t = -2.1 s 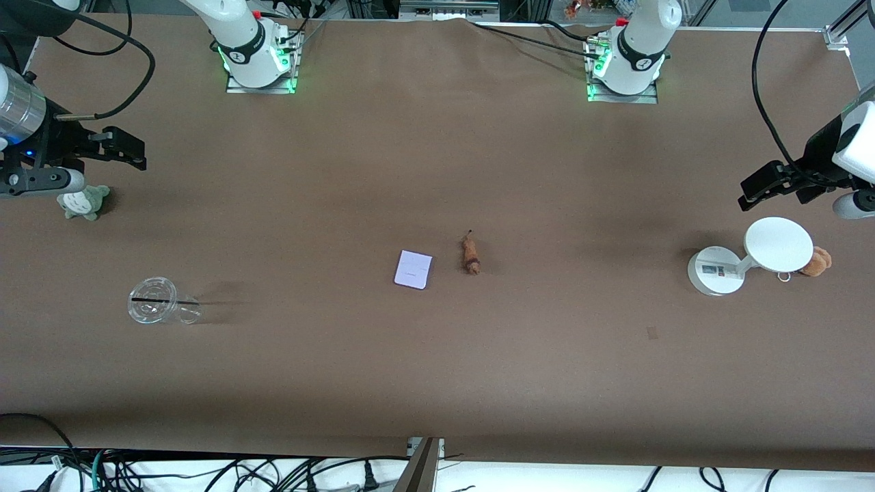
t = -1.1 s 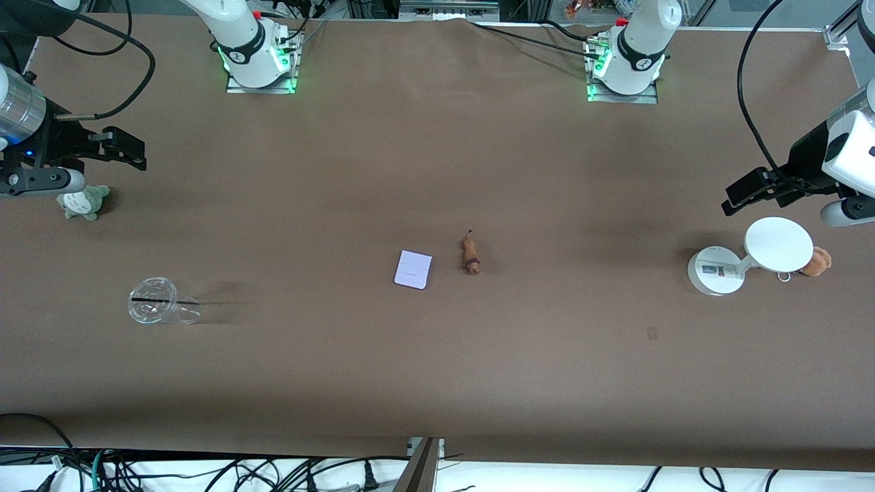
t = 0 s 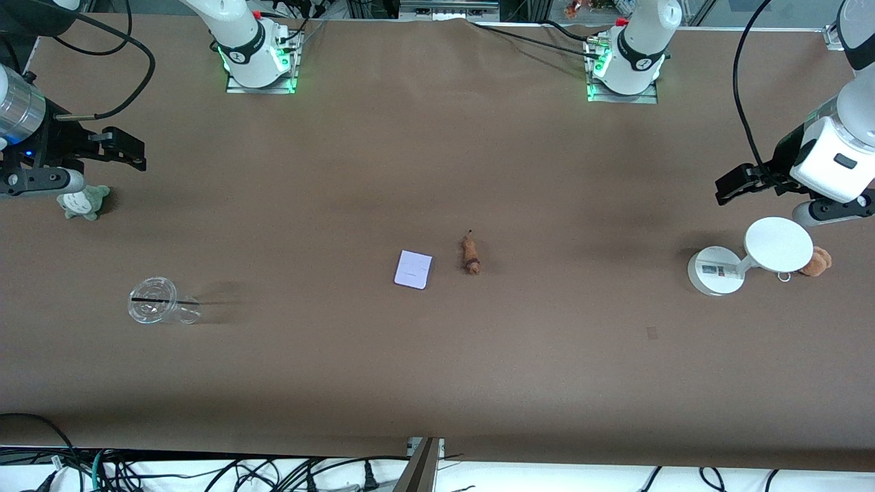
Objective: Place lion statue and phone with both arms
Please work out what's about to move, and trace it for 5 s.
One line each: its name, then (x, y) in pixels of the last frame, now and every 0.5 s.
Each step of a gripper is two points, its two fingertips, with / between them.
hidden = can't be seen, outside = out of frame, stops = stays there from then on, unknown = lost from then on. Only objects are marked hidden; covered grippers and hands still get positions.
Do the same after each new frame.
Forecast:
robot's left gripper: (720, 199)/(773, 190) (707, 198)/(760, 191) (660, 220)/(710, 214) (596, 250)/(639, 239) (531, 263)/(569, 248) (482, 257)/(517, 242) (461, 265)/(494, 247) (456, 269)/(486, 252) (465, 268)/(481, 258) (473, 272)/(486, 266) (505, 282)/(519, 276)
robot's right gripper: (85, 169)/(141, 165) (85, 169)/(141, 165) (84, 169)/(141, 166) (84, 169)/(141, 166) (84, 169)/(140, 166) (83, 169)/(140, 166) (83, 169)/(140, 166) (81, 169)/(138, 166) (83, 170)/(139, 167) (114, 189)/(165, 184) (134, 206)/(183, 201)

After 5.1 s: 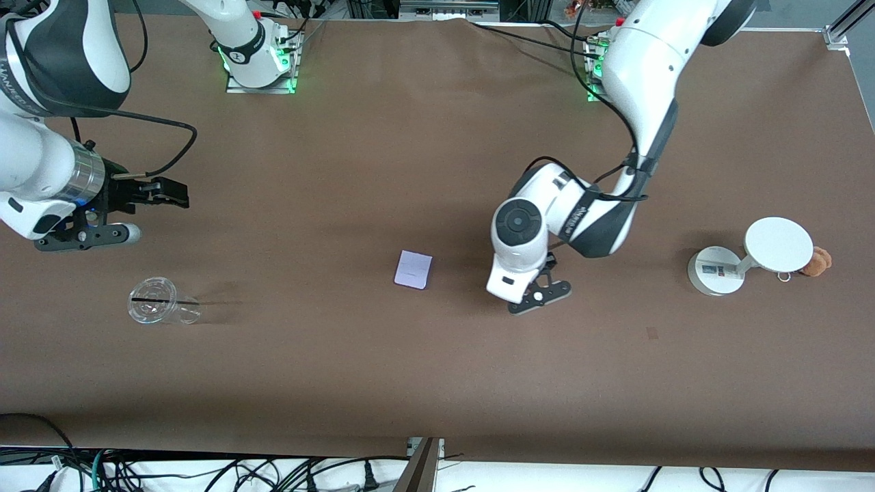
brown lion statue: hidden hidden hidden (649, 280) (652, 288) (657, 303) (659, 310) stops
lavender folded phone: (413, 269) (413, 269) (413, 269) (413, 269) (413, 269) (413, 269) (412, 270) (410, 271) (381, 280) (301, 296) (251, 296)
robot's left gripper: (514, 283)/(529, 278) (589, 294)/(605, 290) (619, 284)/(635, 282) (644, 282)/(660, 282) (645, 294)/(660, 295) (649, 315)/(664, 315) (650, 323)/(665, 323) (643, 322)/(674, 322) (655, 317)/(694, 319) (692, 292)/(739, 293) (750, 234)/(806, 236)
robot's right gripper: (135, 208)/(184, 202) (214, 223)/(262, 224) (324, 244)/(365, 252) (384, 253)/(420, 263) (390, 267)/(425, 275) (393, 269)/(428, 276) (394, 271)/(428, 278) (396, 273)/(427, 279) (364, 289)/(396, 292) (278, 302)/(313, 300) (225, 301)/(260, 297)

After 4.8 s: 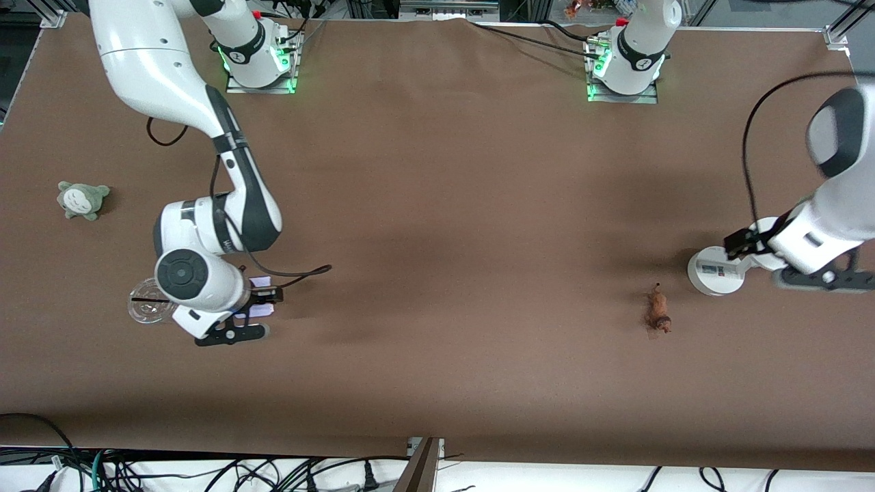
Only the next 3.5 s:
lavender folded phone: (256, 297) (244, 296) (232, 295) stops
robot's left gripper: (728, 257)/(780, 260) (772, 206)/(831, 207) (788, 191)/(849, 192) (769, 186)/(828, 189) (746, 180)/(801, 183) (754, 170)/(811, 173) (749, 170)/(805, 173) (754, 174)/(811, 178)
robot's right gripper: (237, 304)/(272, 300) (215, 300)/(248, 296) (213, 302)/(245, 298) (218, 306)/(250, 302) (217, 309)/(250, 304) (191, 315)/(234, 309) (137, 267)/(189, 260) (103, 215)/(161, 209)

